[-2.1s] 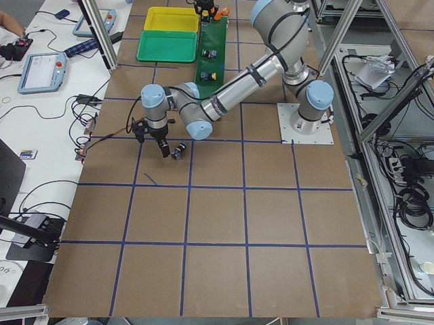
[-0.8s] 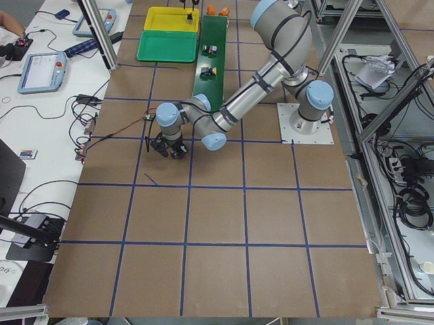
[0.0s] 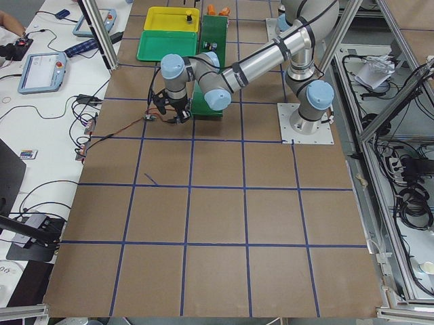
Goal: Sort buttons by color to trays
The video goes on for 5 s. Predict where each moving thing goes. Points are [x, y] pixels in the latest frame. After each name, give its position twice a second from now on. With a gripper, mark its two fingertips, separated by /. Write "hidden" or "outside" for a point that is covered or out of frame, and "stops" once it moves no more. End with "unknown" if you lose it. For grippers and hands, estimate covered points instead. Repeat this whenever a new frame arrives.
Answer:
green push button: [182, 118] [195, 96] [202, 93] [204, 92] [204, 90] [205, 89] [205, 86] [205, 84] [205, 82] [205, 80] [206, 78]
yellow push button: hidden hidden hidden hidden hidden [210, 58] [210, 55] [210, 54] [211, 52] [211, 50] [211, 47]
green push button: [210, 45] hidden hidden hidden hidden [211, 37] [211, 35] [212, 33] [212, 32] [212, 30] [212, 28]
robot's left gripper: [183, 125]/[180, 120] [194, 100]/[193, 95] [203, 97]/[203, 92] [200, 97]/[200, 89] [196, 80]/[196, 66] [195, 59]/[196, 45] stops
robot's right gripper: [194, 8]/[184, 6] [196, 8]/[187, 4] [200, 12]/[191, 9] [201, 15]/[193, 11] [200, 18]/[196, 13] [204, 19]/[203, 14] [212, 24]/[212, 18] [213, 26]/[213, 19] [213, 30]/[213, 23] [213, 34]/[213, 27] [212, 32]/[212, 28]

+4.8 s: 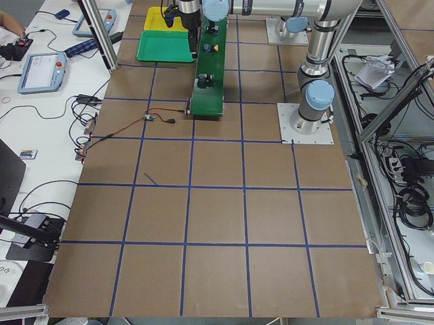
green push button: [205, 79] [206, 76] [206, 74] [207, 71] [207, 69] [207, 66] [207, 64] [207, 62] [208, 60] [208, 58] [208, 55]
yellow push button: [211, 48] [211, 46] [212, 44] [212, 42] [212, 40] [212, 38] [212, 36] [212, 34] [212, 33] [211, 30] [205, 27]
green push button: [212, 28] hidden hidden [176, 37] stops
robot's right gripper: [213, 33]/[213, 29] [203, 29]/[203, 26] [182, 28]/[182, 25] [177, 33]/[177, 28] [185, 28]/[185, 20] [205, 25]/[203, 17] [210, 27]/[209, 19] [210, 33]/[210, 24] [210, 36]/[210, 28] [209, 36]/[209, 32] [199, 28]/[198, 24]

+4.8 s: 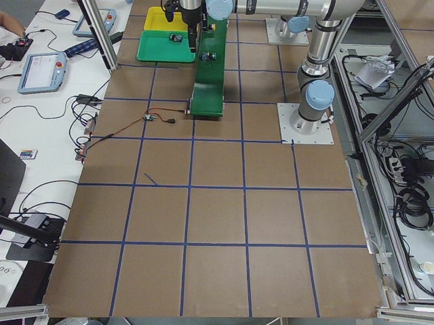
green push button: [208, 56] [208, 54] [209, 52] [209, 50] [209, 48] [209, 47] [210, 45] [210, 43] [210, 41] [210, 39] [210, 37]
yellow push button: [209, 27] [199, 27] [189, 28] [182, 28] stops
robot's right gripper: [206, 32]/[205, 28] [184, 24]/[185, 20] [178, 23]/[179, 19] [179, 22]/[181, 13] [197, 19]/[197, 10] [208, 24]/[209, 16] [207, 30]/[208, 22] [206, 33]/[207, 25] [207, 35]/[208, 26] [209, 38]/[209, 29] [208, 41]/[208, 32]

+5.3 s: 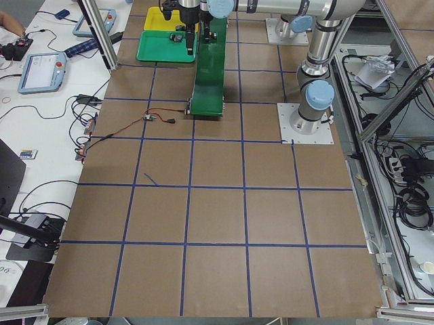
green push button: [210, 36] [210, 34] [209, 34] [192, 39] [175, 44] stops
robot's right gripper: [207, 42]/[207, 33] [207, 40]/[206, 31] [207, 38]/[206, 35] [190, 35]/[190, 32] [174, 37]/[174, 33] [174, 35]/[175, 26] [184, 12]/[184, 2] [194, 3]/outside stops

